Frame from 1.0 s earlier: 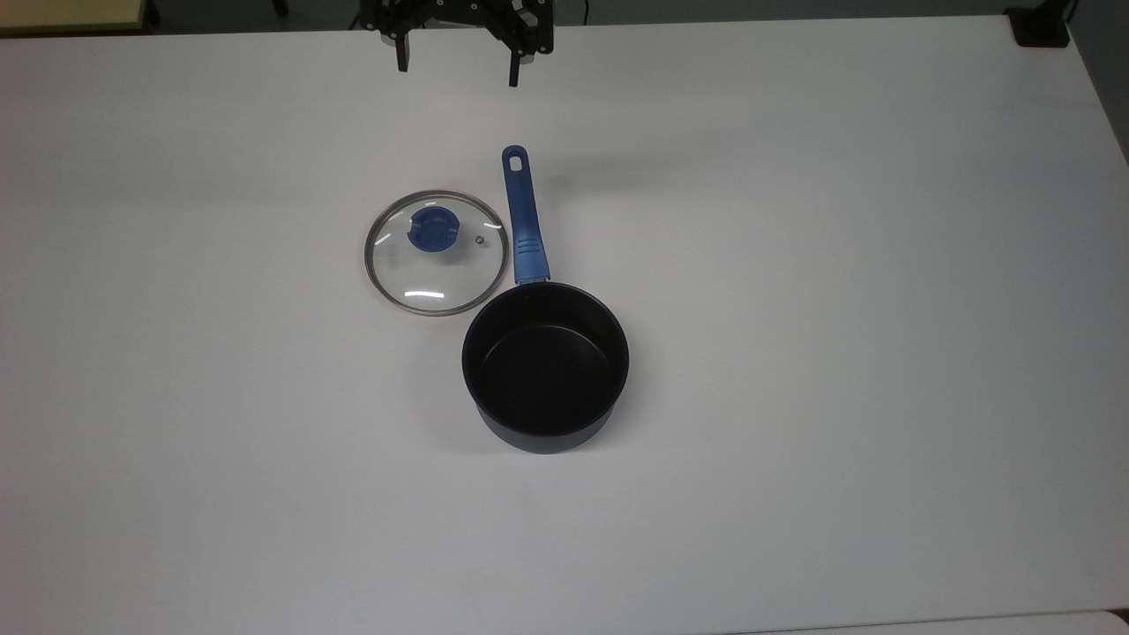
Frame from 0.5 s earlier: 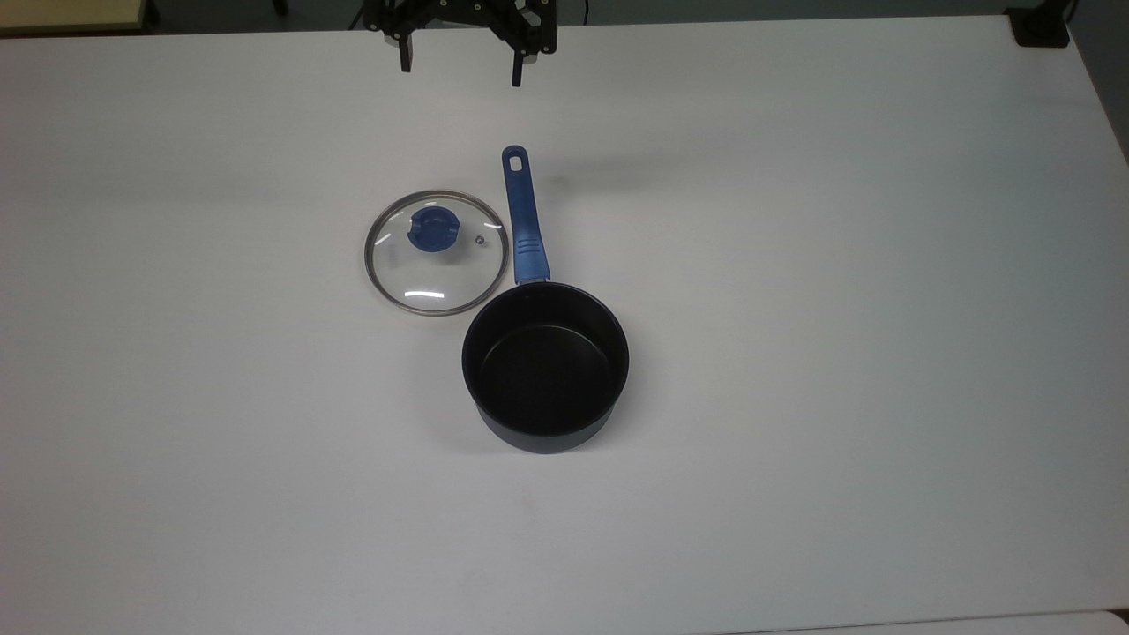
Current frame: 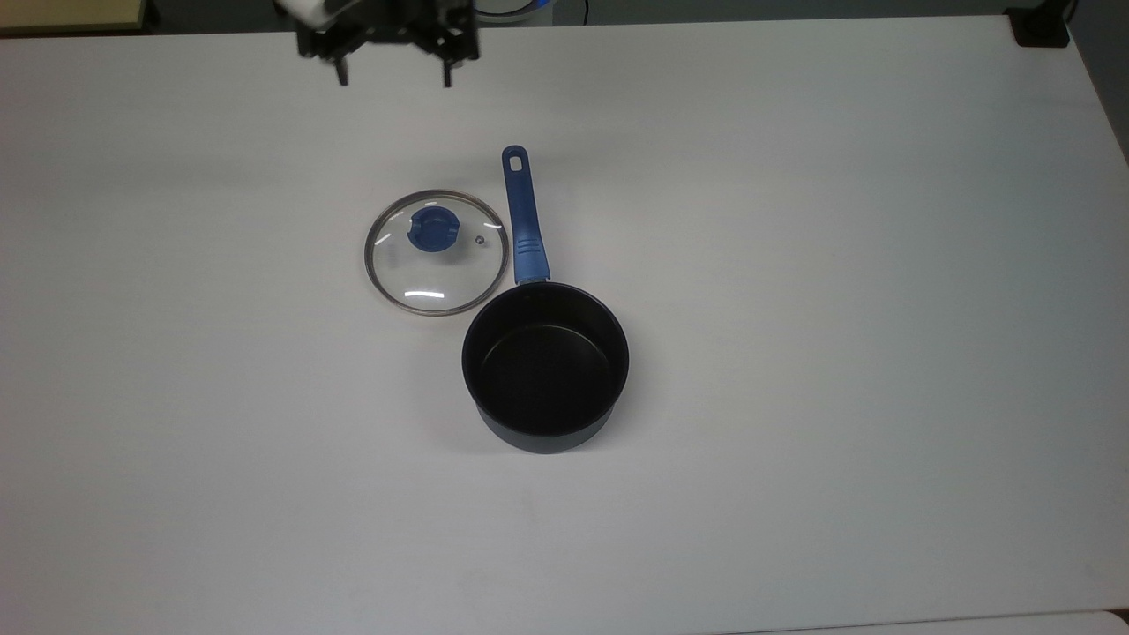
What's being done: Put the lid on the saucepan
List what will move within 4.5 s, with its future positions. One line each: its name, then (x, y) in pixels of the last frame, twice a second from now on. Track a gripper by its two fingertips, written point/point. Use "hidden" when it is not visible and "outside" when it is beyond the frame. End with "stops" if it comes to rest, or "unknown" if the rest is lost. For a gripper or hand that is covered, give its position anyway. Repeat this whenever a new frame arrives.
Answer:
glass lid with blue knob: (436, 250) (436, 250) (436, 250) (441, 252) (404, 250) (418, 278) (501, 327) (539, 350) (550, 356) (550, 356)
gripper: (347, 79)/(440, 80) (360, 143)/(440, 144) (383, 212)/(457, 216) (408, 232)/(477, 238) (400, 237)/(446, 242) (371, 248)/(425, 255) (494, 311)/(549, 317) (516, 328)/(571, 334) (516, 325)/(594, 332) (443, 260)/(533, 273)

